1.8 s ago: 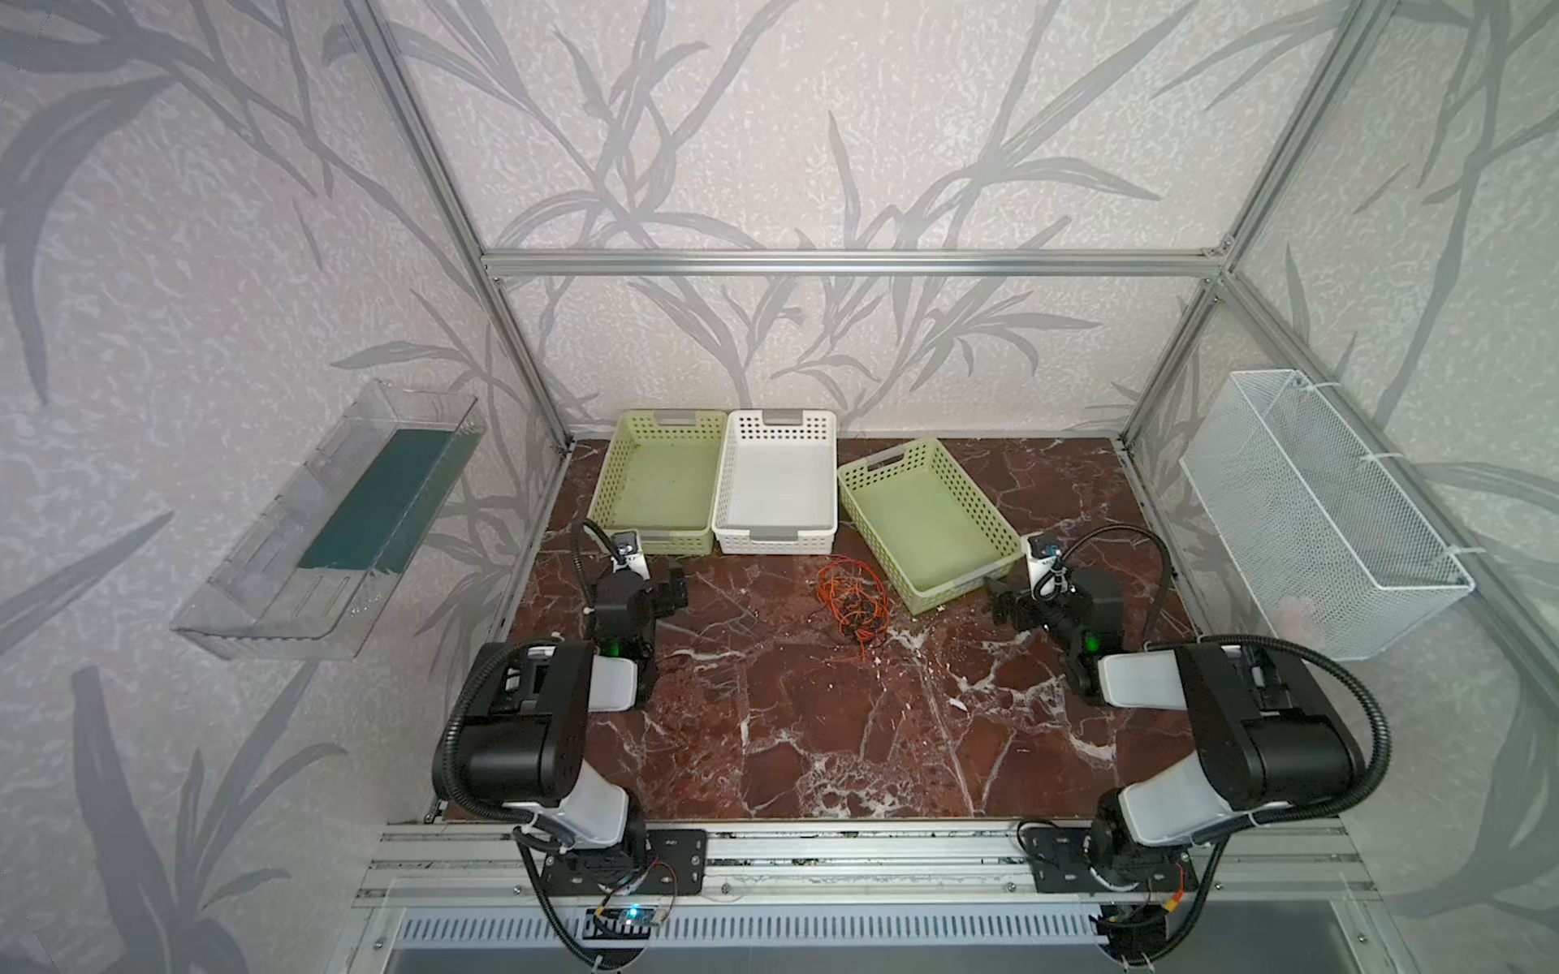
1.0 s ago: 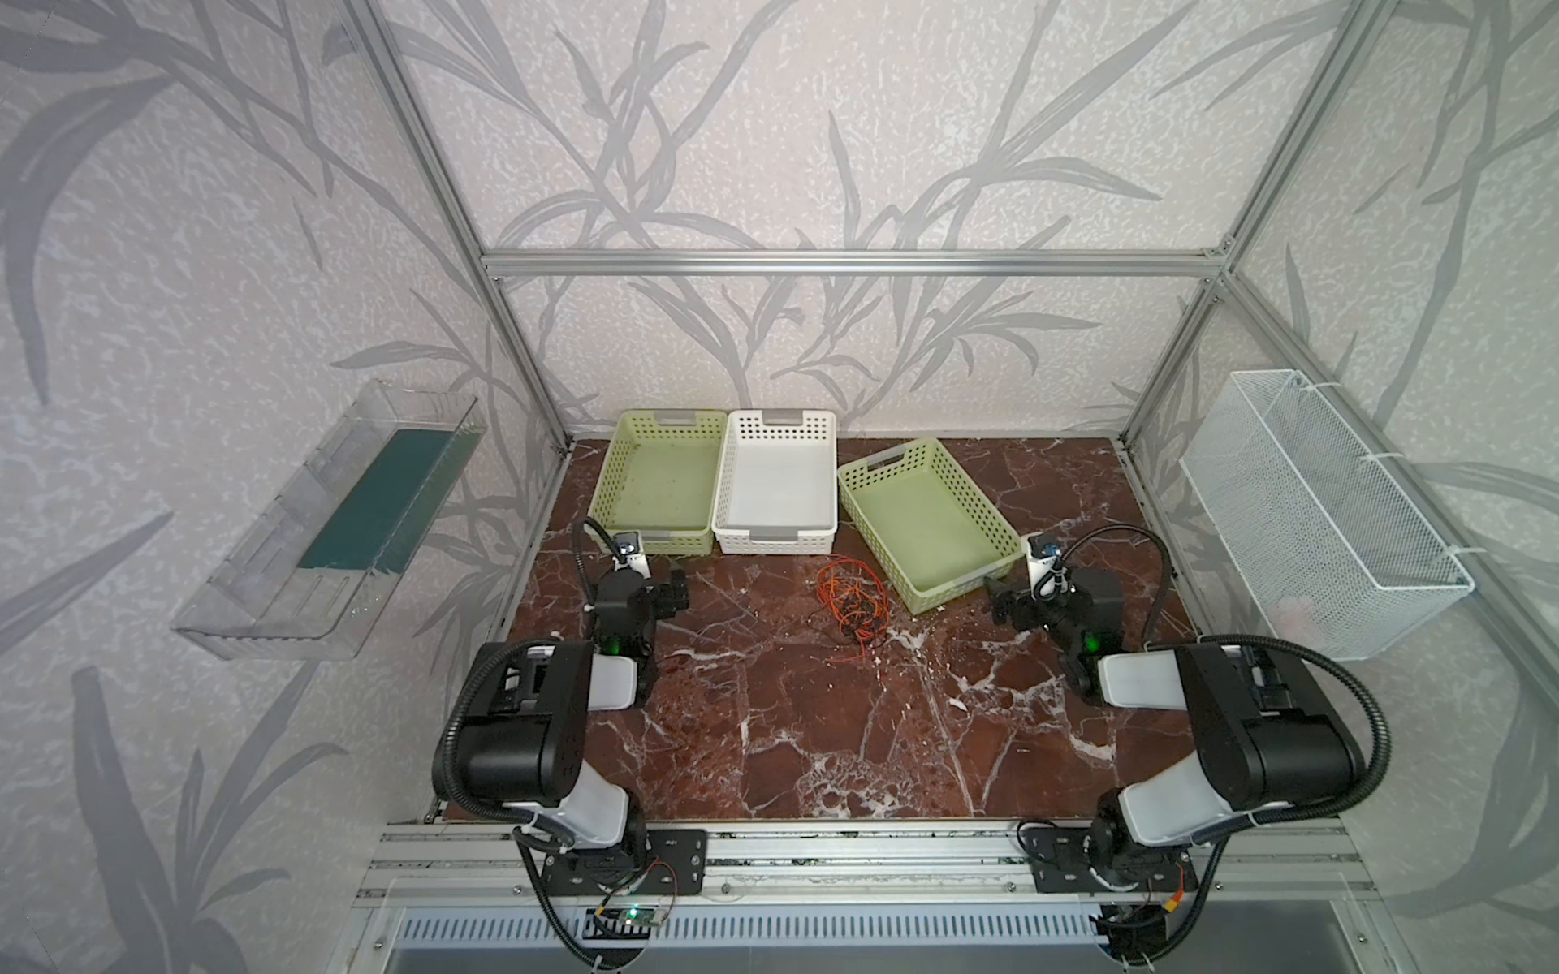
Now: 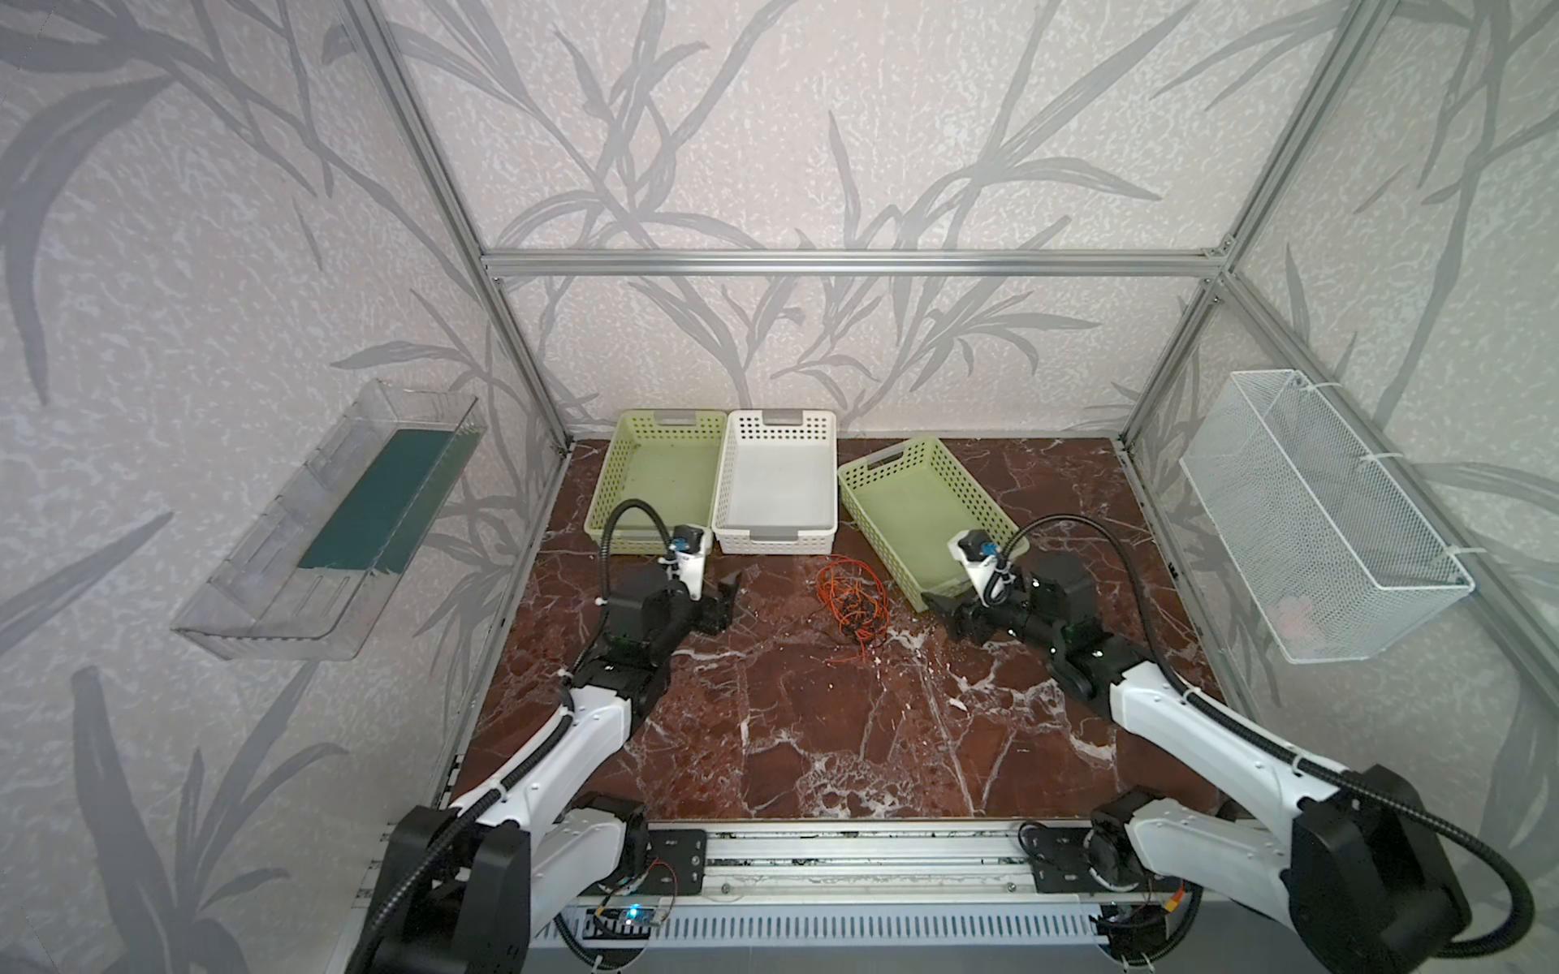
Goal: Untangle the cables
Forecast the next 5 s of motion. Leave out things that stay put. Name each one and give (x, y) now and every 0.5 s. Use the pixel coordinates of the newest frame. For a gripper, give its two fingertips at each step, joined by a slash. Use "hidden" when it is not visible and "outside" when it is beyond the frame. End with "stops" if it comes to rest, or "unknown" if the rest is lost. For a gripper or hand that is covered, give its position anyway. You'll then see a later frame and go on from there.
robot's left gripper: (700, 563)/(739, 575) (796, 583)/(818, 606) (803, 601)/(824, 623) (810, 610)/(818, 617) (826, 599)/(827, 599) (834, 585)/(834, 585) (865, 560)/(866, 561) (852, 517)/(853, 518) (843, 475)/(843, 476) (846, 491)/(847, 492) (849, 496)/(850, 497)
robot's right gripper: (925, 594)/(961, 562) (883, 612)/(906, 576) (885, 617)/(907, 580) (884, 620)/(905, 583) (858, 618)/(884, 576) (839, 589)/(869, 553) (836, 572)/(866, 550) (852, 572)/(883, 553) (856, 576)/(891, 554) (874, 551)/(911, 515) (878, 547)/(903, 515)

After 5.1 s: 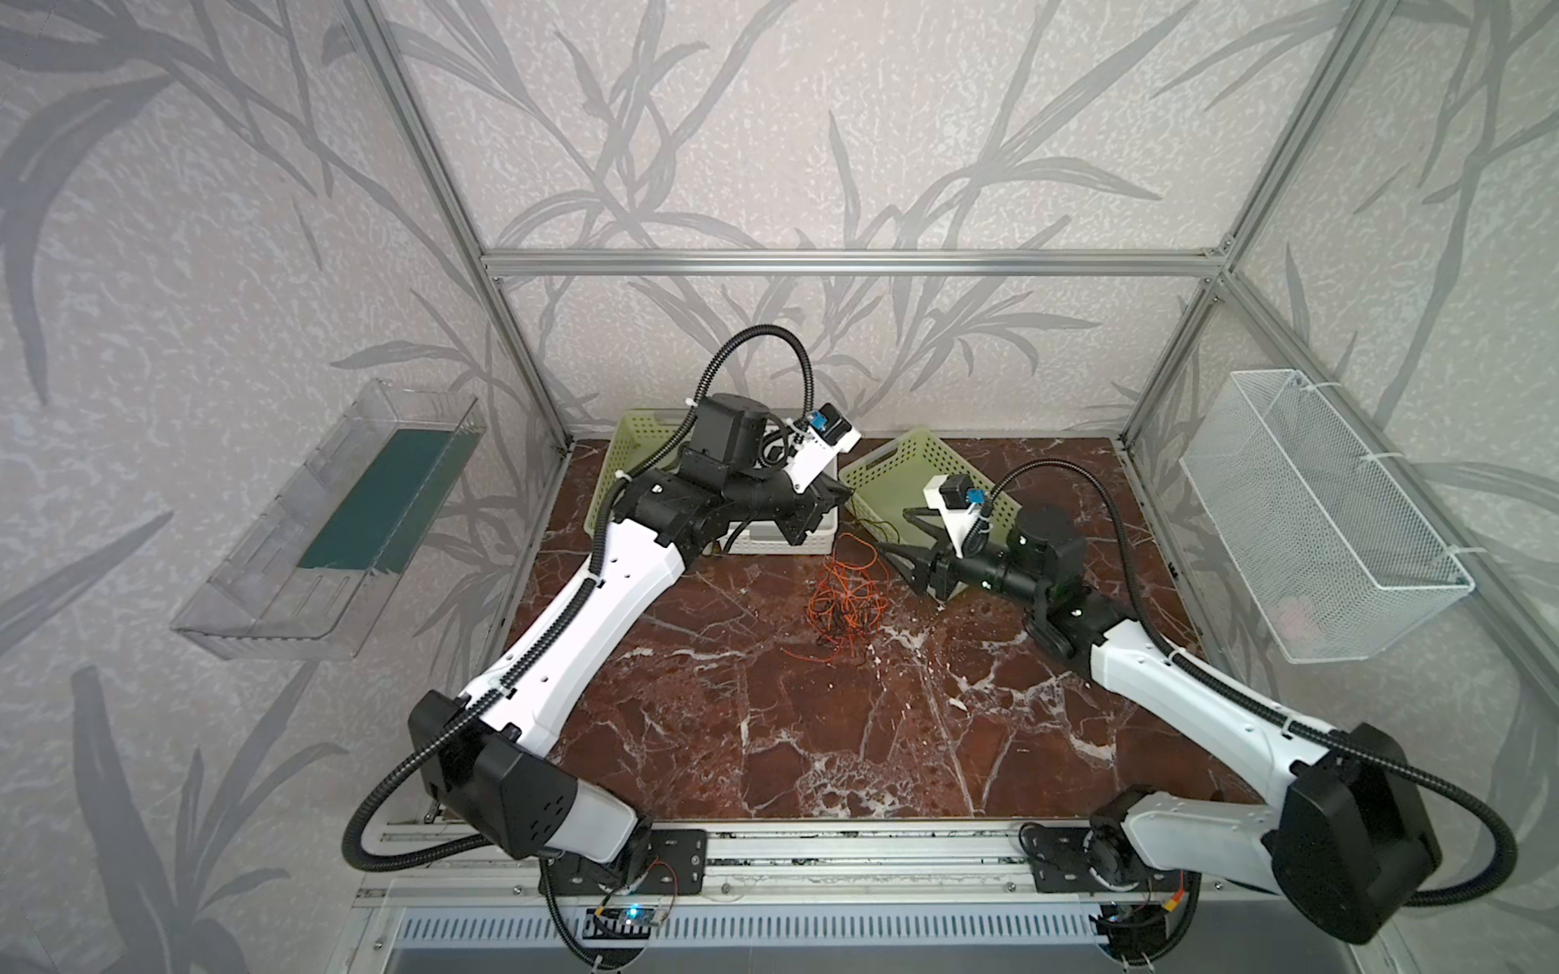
black cable: (848, 589) (849, 588) (850, 587) (857, 575) (850, 584) (850, 584) (851, 578) (855, 558) (855, 537) (857, 520) (866, 500)
robot's left gripper: (850, 496)/(850, 497) (854, 499)/(854, 500) (864, 503)/(865, 504) (866, 511)/(867, 512) (858, 517)/(859, 518) (861, 513)/(862, 514) (865, 496)/(866, 497) (856, 449)/(857, 450) (854, 426)/(855, 427) stops
robot's right gripper: (878, 545)/(903, 514) (891, 528)/(909, 512) (889, 524)/(904, 512) (926, 505)/(962, 496) (954, 506)/(991, 499) (863, 541)/(882, 511) (864, 526)/(871, 522) (890, 529)/(891, 529) (885, 533)/(905, 524) (844, 538)/(858, 517) (859, 560)/(877, 534)

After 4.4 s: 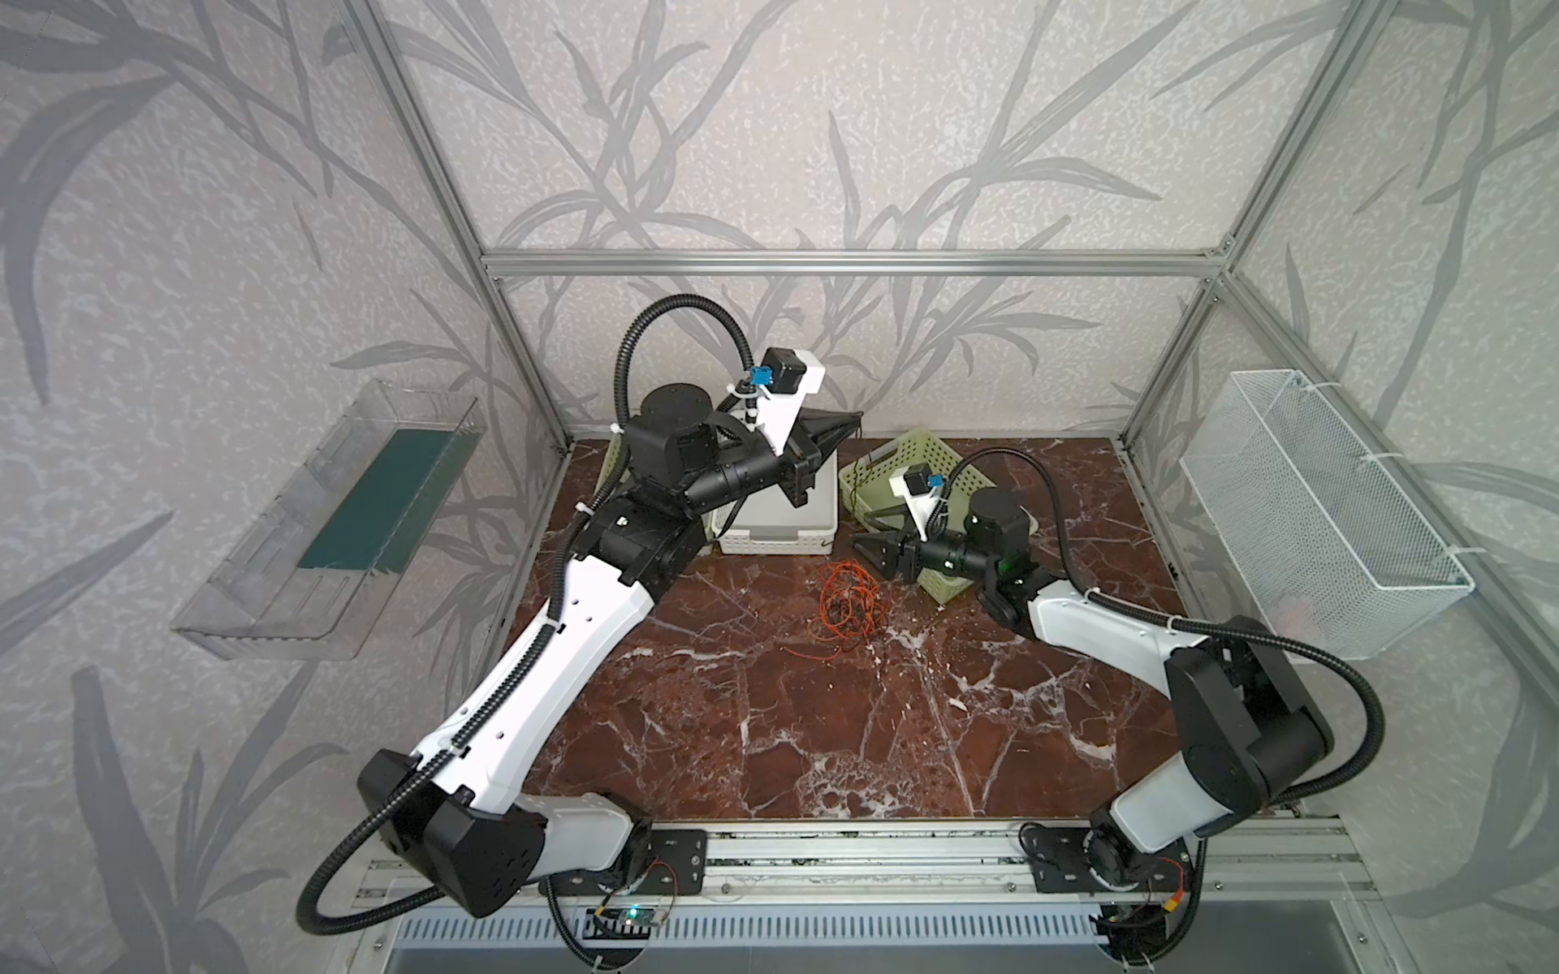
black cable: (855, 524) (865, 504) (874, 484) (889, 448) (880, 368) (883, 349) (862, 348) (803, 394) (797, 456) (793, 493) (792, 499)
robot's left gripper: (859, 421)/(860, 422) (861, 422)/(861, 423) (870, 425)/(871, 426) (882, 367)/(882, 368) (880, 242)/(882, 243) (872, 233)/(873, 234) (849, 256)/(851, 257) (791, 298)/(792, 299) (777, 391)/(778, 391) (758, 444)/(790, 447) (741, 517)/(774, 525)
robot's right gripper: (849, 539)/(866, 517) (857, 556)/(875, 532) (839, 568)/(857, 541) (841, 557)/(852, 549) (841, 565)/(852, 559) (845, 567)/(866, 555) (866, 555)/(894, 535) (902, 579)/(934, 557) (905, 588)/(937, 565) (901, 602)/(930, 578) (909, 606)/(938, 584)

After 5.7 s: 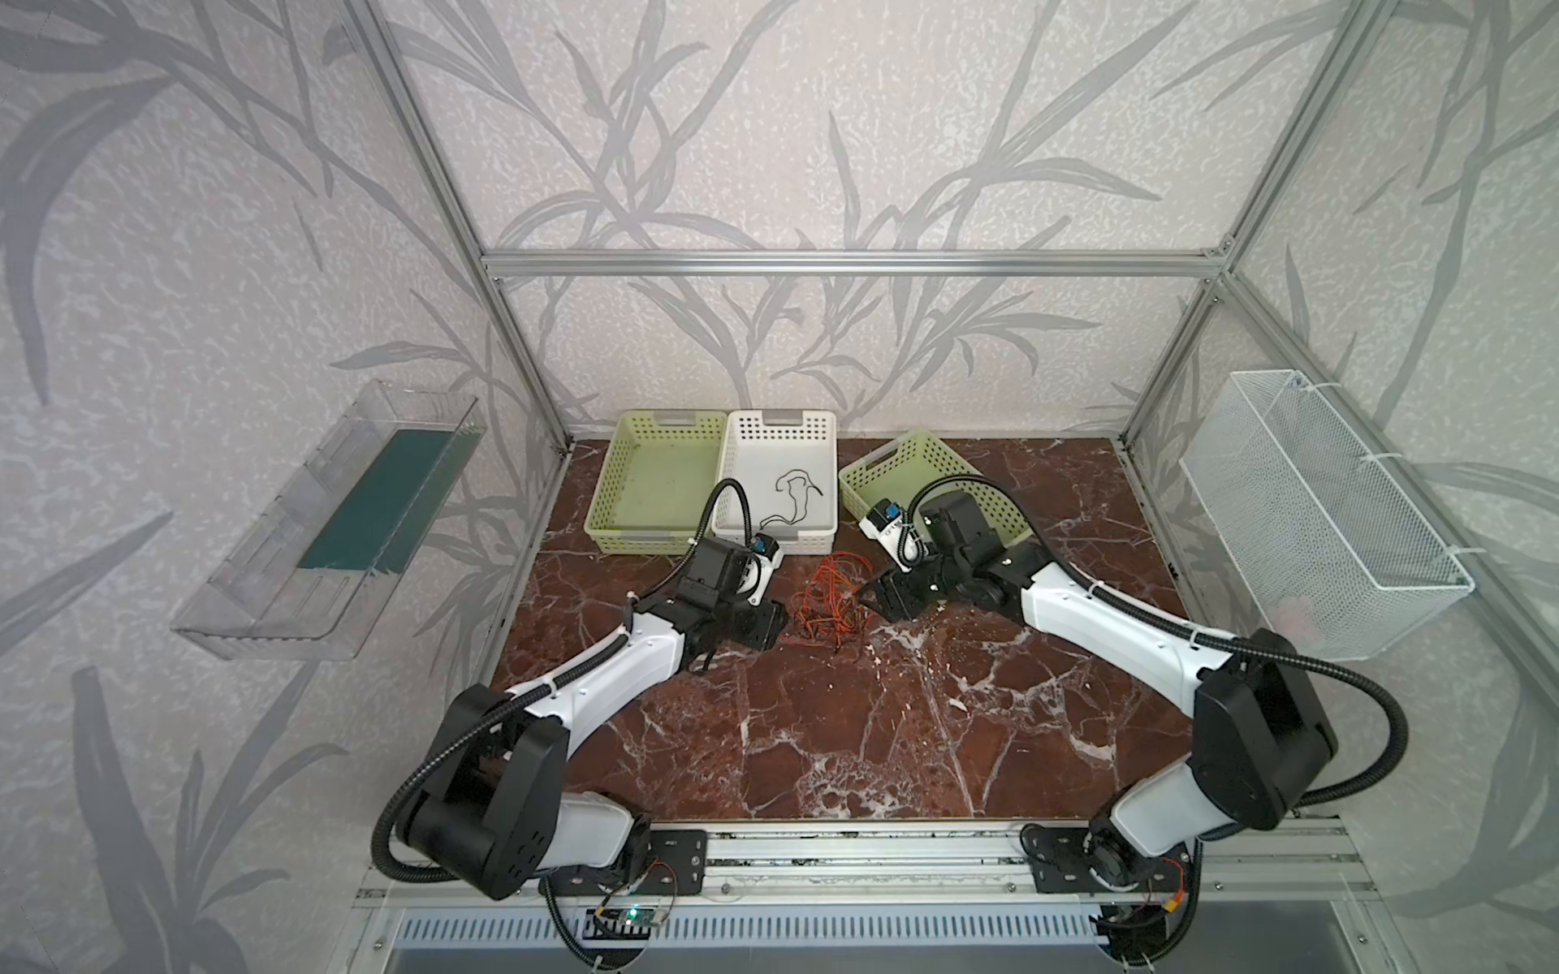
orange cable: (831, 601) (831, 601) (831, 601) (826, 601) (823, 597) (837, 593) (856, 574) (844, 588) (852, 580) stops
red cable: (831, 601) (831, 601) (831, 601) (826, 601) (823, 599) (837, 597) (854, 579) (839, 602) (845, 595) stops
robot's left gripper: (760, 609)/(788, 621) (773, 602)/(797, 612) (787, 603)/(788, 604) (788, 564)/(789, 564) (806, 538)/(807, 538) (786, 516)/(820, 534) (768, 564)/(817, 594) (822, 527)/(856, 547) (845, 523)/(846, 523) (851, 508)/(852, 508) (870, 505)/(871, 506)
robot's right gripper: (857, 598)/(882, 576) (858, 612)/(882, 591) (859, 614)/(883, 594) (839, 614)/(857, 588) (801, 608)/(818, 578) (804, 558)/(805, 557) (817, 495)/(818, 494) (817, 501)/(817, 500) (851, 502)/(872, 475) (855, 581)/(877, 545) (837, 545)/(855, 526)

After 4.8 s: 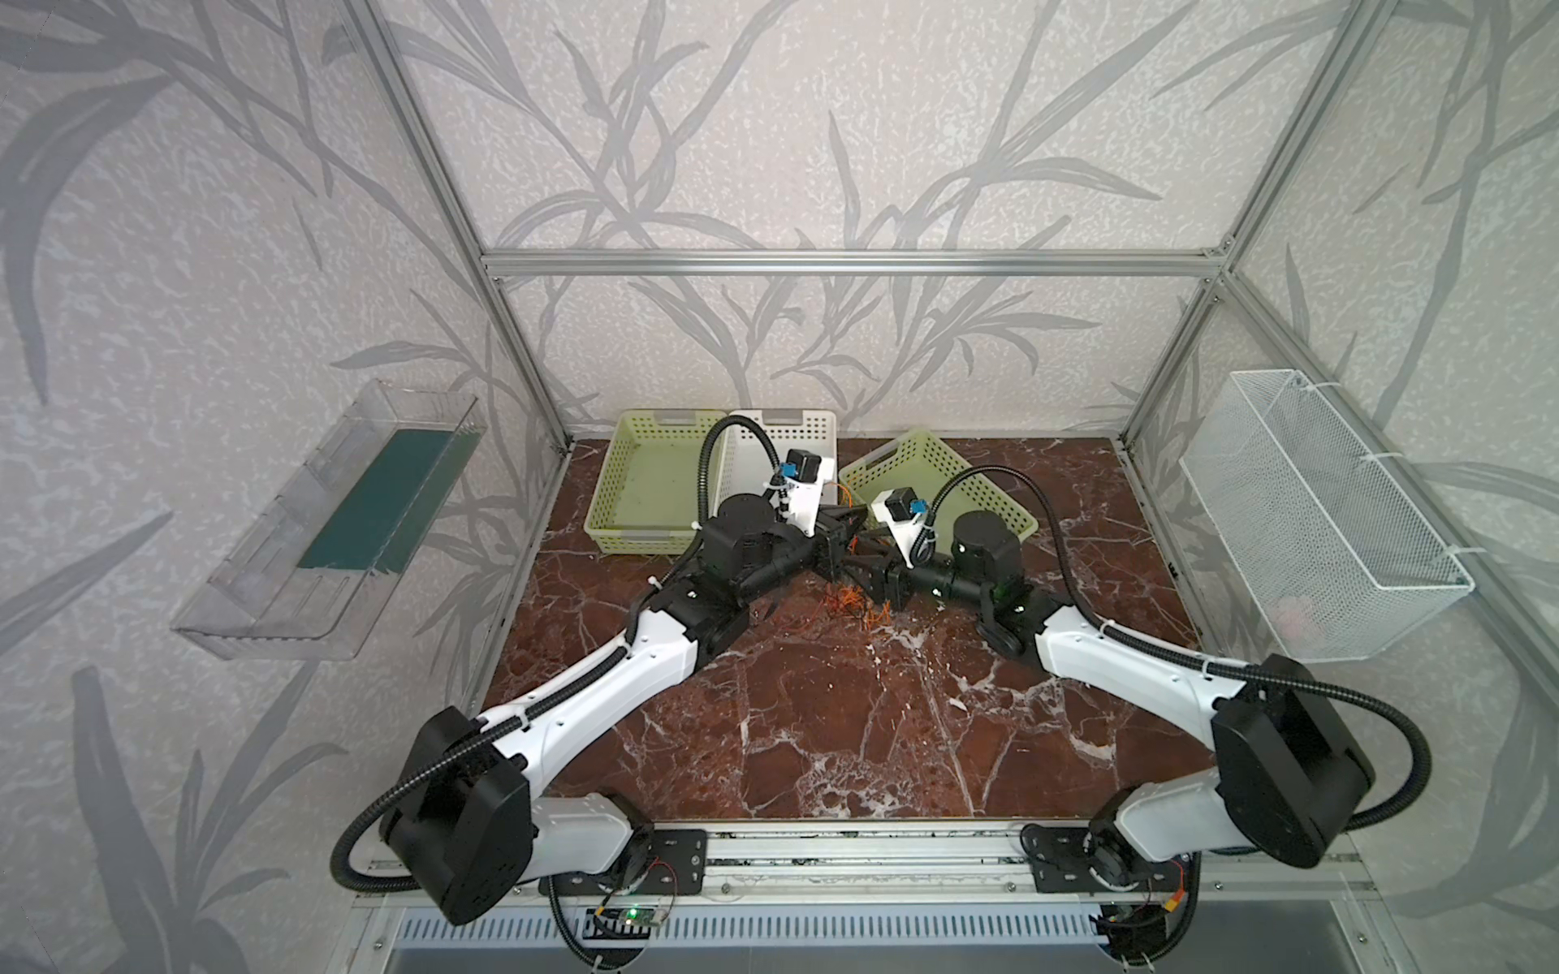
orange cable: (855, 580) (843, 558) (844, 516) (845, 506) (850, 533) (857, 531) (850, 468) (844, 450) (856, 509) (867, 565) (870, 568)
robot's left gripper: (865, 512)/(866, 512) (872, 483)/(873, 483) (870, 415)/(872, 416) (860, 406)/(861, 407) (870, 426)/(871, 427) (878, 416)/(880, 417) (868, 329)/(870, 330) (837, 283)/(838, 284) (745, 275)/(747, 275) (692, 488)/(693, 488) (678, 554)/(728, 552)
robot's right gripper: (838, 561)/(857, 538) (833, 535)/(845, 523) (833, 560)/(843, 550) (833, 588)/(855, 561) (843, 548)/(867, 510) (829, 553)/(840, 536) (839, 574)/(848, 564) (851, 566)/(859, 561) (863, 570)/(868, 567) (885, 573)/(887, 571) (884, 581)/(886, 579)

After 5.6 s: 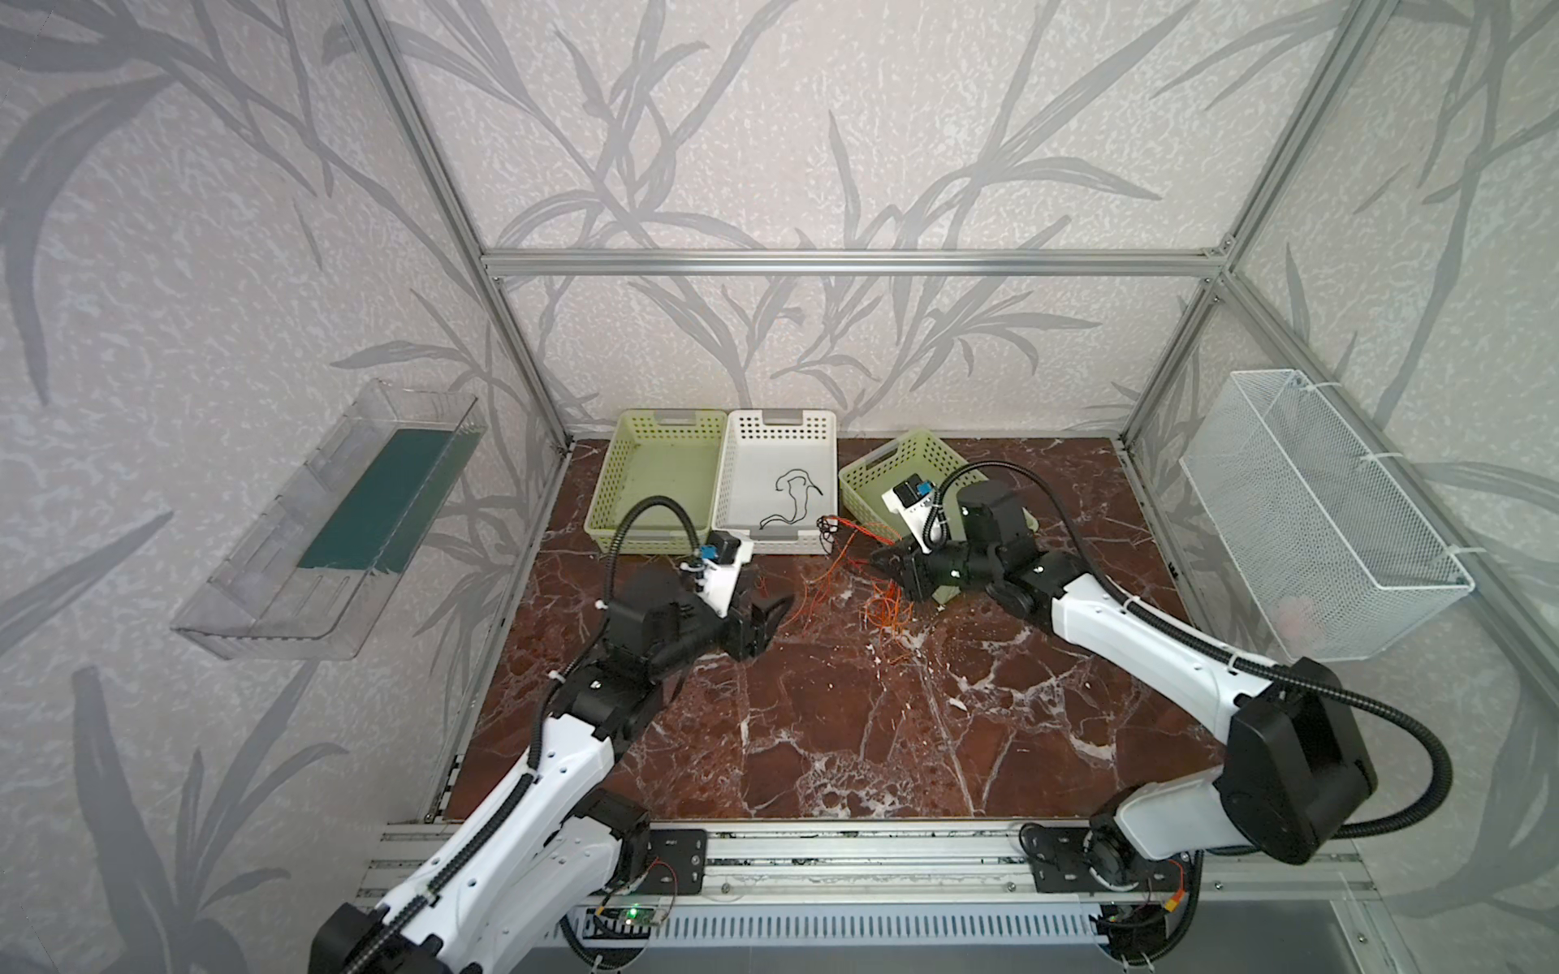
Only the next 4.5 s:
orange cable: (872, 572) (872, 572) (872, 577) (867, 623) (876, 637) (890, 641) (896, 645) (898, 653) stops
red cable: (857, 565) (857, 565) (855, 565) (831, 599) (825, 609) (807, 615) (808, 592) (799, 554) (779, 512) (763, 446)
robot's left gripper: (757, 575)/(791, 598) (797, 568)/(827, 596) (833, 558)/(834, 560) (832, 565)/(833, 566) (851, 559)/(852, 561) (852, 537)/(853, 538) (822, 463)/(824, 465) (767, 388)/(769, 389) (734, 265)/(736, 266) (695, 297)/(697, 298)
robot's right gripper: (870, 560)/(872, 558) (866, 562)/(868, 560) (866, 554)/(871, 551) (852, 576)/(876, 552) (836, 577)/(847, 555) (834, 548)/(839, 543) (843, 551)/(846, 548) (844, 571)/(847, 568) (847, 590)/(851, 587) (843, 587)/(850, 579)

